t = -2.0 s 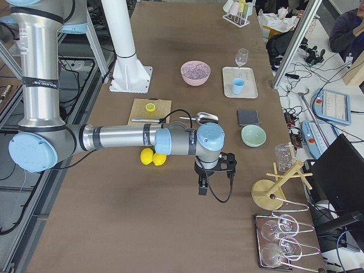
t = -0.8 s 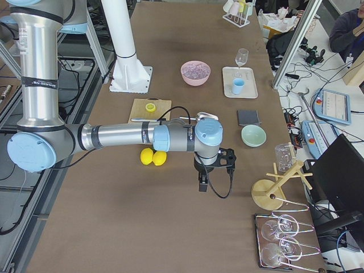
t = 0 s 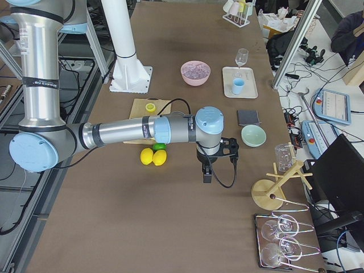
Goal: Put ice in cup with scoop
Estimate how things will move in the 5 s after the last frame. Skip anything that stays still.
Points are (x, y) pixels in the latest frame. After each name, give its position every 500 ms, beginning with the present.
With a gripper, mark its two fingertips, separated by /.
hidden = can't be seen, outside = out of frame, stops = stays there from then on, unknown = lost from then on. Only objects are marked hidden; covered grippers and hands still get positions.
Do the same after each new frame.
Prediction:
robot's left gripper: outside outside outside outside outside (209, 0)/(206, 5) (212, 13)/(206, 17) (216, 25)/(207, 28) (214, 37)/(204, 38) (210, 44)/(199, 44) (208, 51)/(196, 51)
robot's right gripper: (206, 160)/(206, 180) (208, 149)/(208, 167) (209, 133)/(210, 150) (204, 117)/(205, 131) (197, 109)/(197, 122) (190, 108)/(189, 120) (185, 109)/(184, 121) (186, 112)/(185, 123) (185, 114)/(184, 124) (184, 116)/(184, 126) (184, 118)/(184, 124)

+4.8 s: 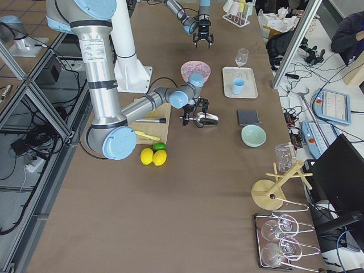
metal scoop: (204, 118) (203, 118) (203, 117) (205, 116) (211, 113) (216, 108) (220, 103) (218, 94) (213, 84) (208, 74) (201, 63)
robot's left gripper: (208, 49)/(197, 49) (206, 54)/(194, 54) (204, 59)/(193, 59) (205, 62)/(193, 62) (205, 63)/(193, 63) (204, 64)/(193, 64) stops
robot's right gripper: (184, 117)/(184, 125) (184, 119)/(184, 122) (183, 118)/(183, 121) (184, 118)/(184, 121) (193, 122)/(194, 124) (202, 128)/(205, 131) (207, 121)/(210, 122) (207, 110)/(211, 111) (202, 101)/(205, 103) (196, 81)/(199, 83) (189, 67)/(192, 69)

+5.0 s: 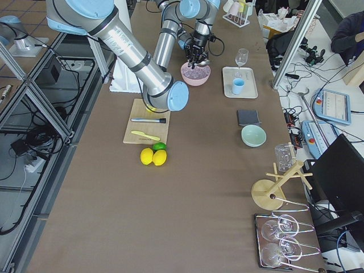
metal scoop: (201, 63) (197, 65) (192, 67) (190, 68) (189, 69) stops
robot's right gripper: (189, 68)/(192, 69) (182, 65)/(184, 66) (180, 67)/(183, 69) (180, 68)/(183, 70) (178, 69)/(181, 71) (176, 69)/(179, 71) (175, 68)/(178, 70) (175, 69)/(177, 71) (176, 70)/(178, 72) (177, 70)/(180, 72) (178, 72)/(181, 74)

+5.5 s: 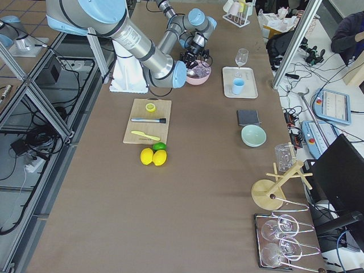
metal scoop: (190, 71) (191, 71) (191, 71) (192, 72) (194, 72) (195, 71) (197, 71) (198, 70) (198, 68) (199, 65) (199, 62)
robot's right gripper: (179, 71)/(182, 73) (180, 72)/(183, 74) (181, 73)/(184, 74) (182, 74)/(184, 76) (183, 74)/(186, 75) (185, 73)/(188, 75) (187, 74)/(190, 76) stops

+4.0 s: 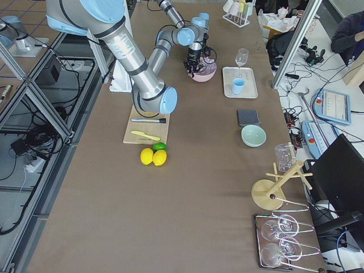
metal scoop: (198, 68) (199, 65) (199, 62) (203, 62) (214, 66) (224, 70) (224, 75) (224, 80) (225, 78) stops
robot's left gripper: (205, 63)/(193, 62) (205, 63)/(193, 62) (205, 62)/(194, 61) (207, 59)/(196, 58) (213, 53)/(202, 52) (217, 47)/(208, 47) (218, 36)/(210, 38) (219, 20)/(214, 24) (217, 6)/(215, 11) outside/(213, 2) outside/(212, 3)
robot's right gripper: (190, 76)/(192, 77) (190, 75)/(193, 75) (189, 74)/(192, 75) (193, 73)/(196, 74) (203, 77)/(205, 78) (210, 83)/(212, 85) (209, 83)/(212, 85) (208, 83)/(210, 85) (211, 79)/(213, 81) stops

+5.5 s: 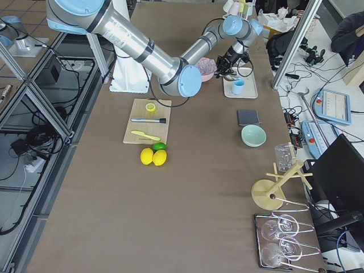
metal scoop: (228, 77) (228, 78) (227, 81) (224, 86) (222, 91) (217, 97) (208, 104) (200, 110) (195, 114) stops
robot's left gripper: outside/(212, 3) outside/(212, 3) outside/(212, 3) outside/(210, 3) outside/(208, 3) outside/(207, 2) outside/(204, 3) stops
robot's right gripper: (214, 76)/(216, 78) (215, 76)/(216, 79) (213, 78)/(214, 81) (204, 86)/(207, 88) (200, 95)/(202, 97) (197, 101)/(197, 104) (190, 108)/(190, 110) (180, 109)/(179, 112) (175, 113)/(175, 116) stops

